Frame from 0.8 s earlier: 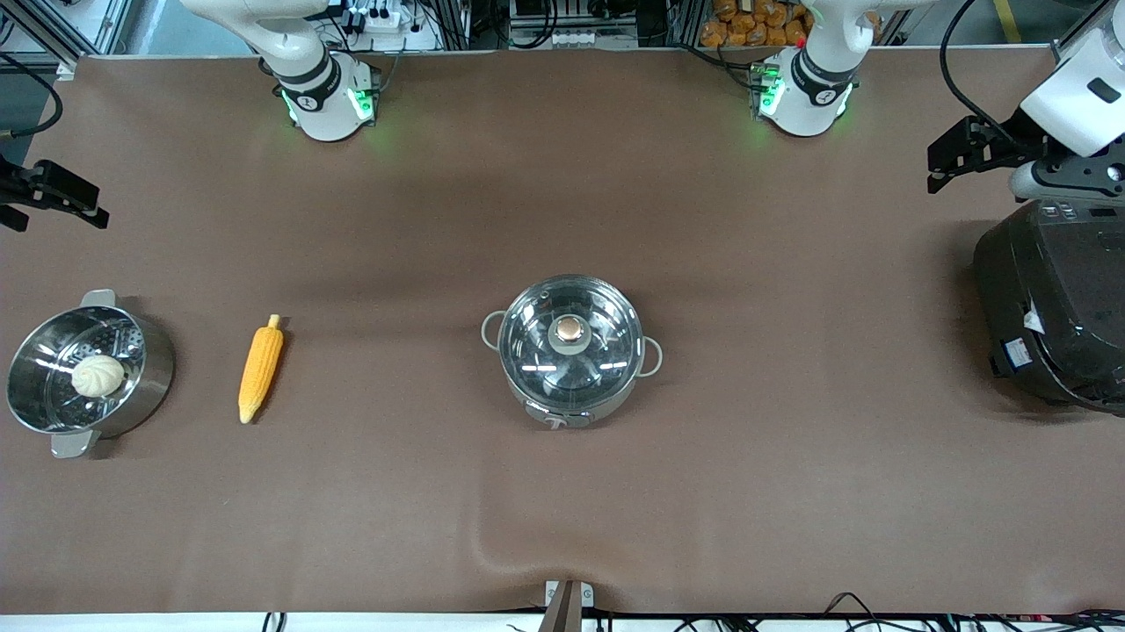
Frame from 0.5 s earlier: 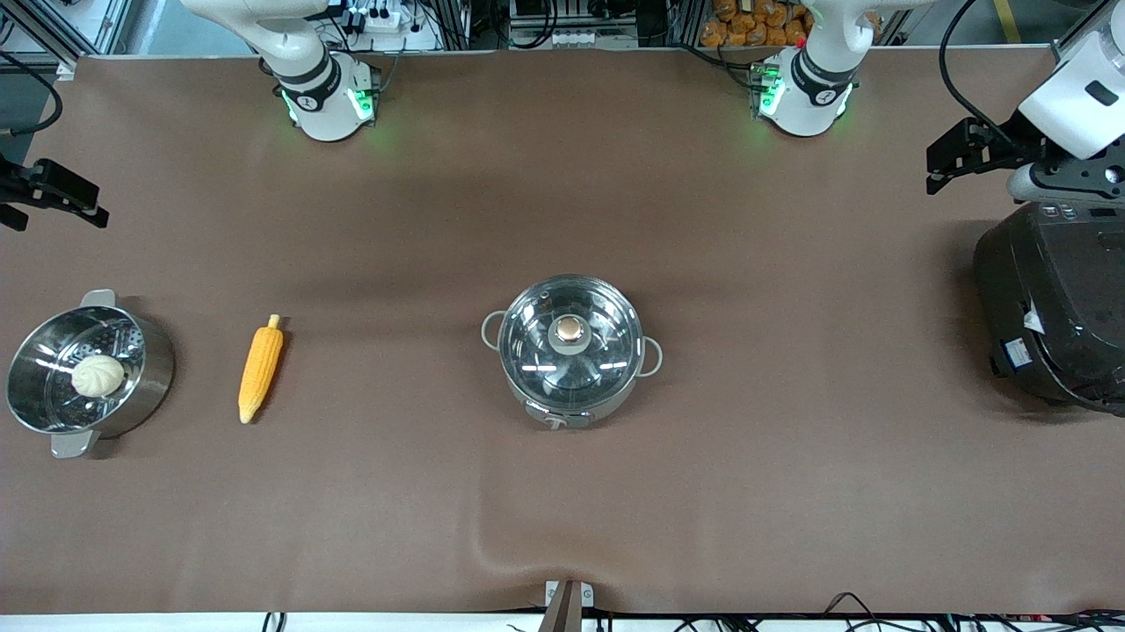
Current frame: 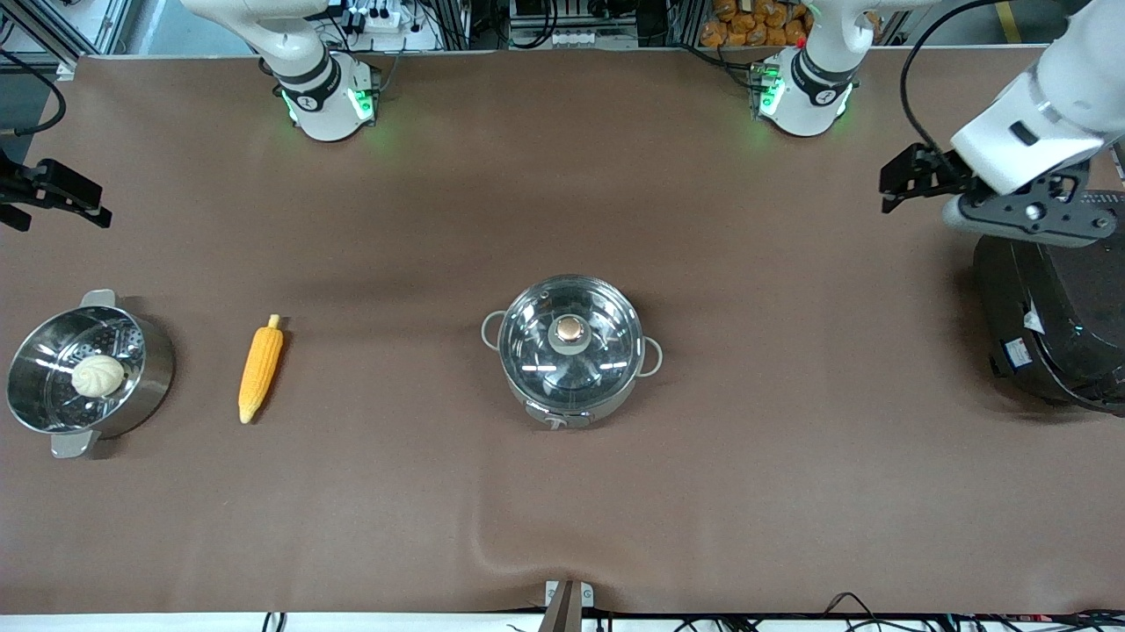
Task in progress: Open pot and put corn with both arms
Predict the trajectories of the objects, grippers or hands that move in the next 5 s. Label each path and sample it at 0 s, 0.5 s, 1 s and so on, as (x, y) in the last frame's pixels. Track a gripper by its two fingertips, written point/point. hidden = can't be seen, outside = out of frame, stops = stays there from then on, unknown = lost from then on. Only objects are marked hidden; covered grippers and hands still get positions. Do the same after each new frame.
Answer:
yellow corn cob: (260, 369) (260, 369) (260, 369) (260, 369) (260, 369) (273, 367) (319, 363) (365, 359) (457, 349) (556, 338) (565, 342)
glass pot lid with knob: (569, 339) (569, 339) (569, 339) (569, 339) (569, 339) (586, 342) (644, 355) (702, 368) (781, 383) (827, 383) (816, 386)
robot's left gripper: (886, 209)/(963, 221) (747, 282)/(816, 291) (583, 318)/(642, 325) (543, 322)/(597, 329) (544, 330)/(597, 336) (548, 331)/(587, 333) (553, 333)/(581, 334) (594, 327)/(626, 324) (782, 387)/(811, 374) (834, 388)/(861, 375) (812, 388)/(836, 377)
robot's right gripper: (32, 225)/(107, 221) (93, 270)/(160, 265) (189, 333)/(244, 327) (216, 355)/(265, 352) (235, 355)/(281, 359) (241, 367)/(275, 371) (246, 366)/(265, 367) (284, 374)/(304, 373) (452, 350)/(471, 353) (562, 336)/(580, 338) (554, 341)/(581, 345)

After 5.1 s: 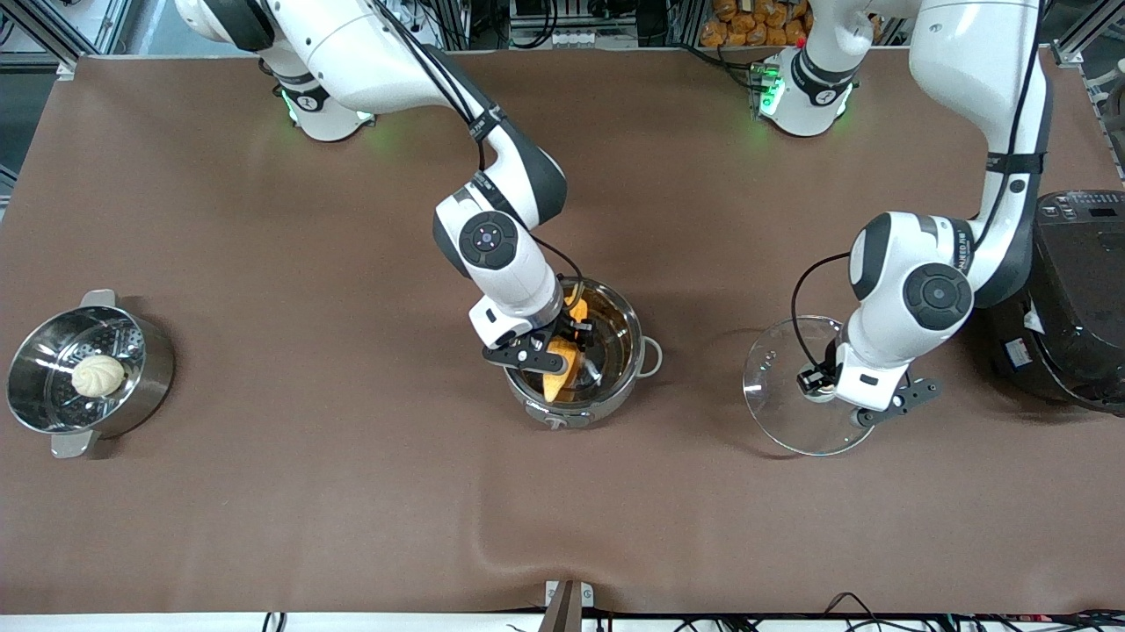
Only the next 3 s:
glass pot lid with knob: (814, 386) (797, 379) (792, 378) stops
robot's left gripper: (810, 389)/(834, 377) (793, 380)/(815, 370) (788, 387)/(829, 370) (841, 365)/(895, 351) (909, 298)/(977, 289) (920, 213)/(999, 214) (923, 198)/(1002, 206)
robot's right gripper: (550, 342)/(582, 347) (483, 350)/(536, 356) (267, 363)/(326, 375) (125, 328)/(194, 331) (42, 271)/(117, 275) (31, 253)/(103, 259) (11, 239)/(84, 246)

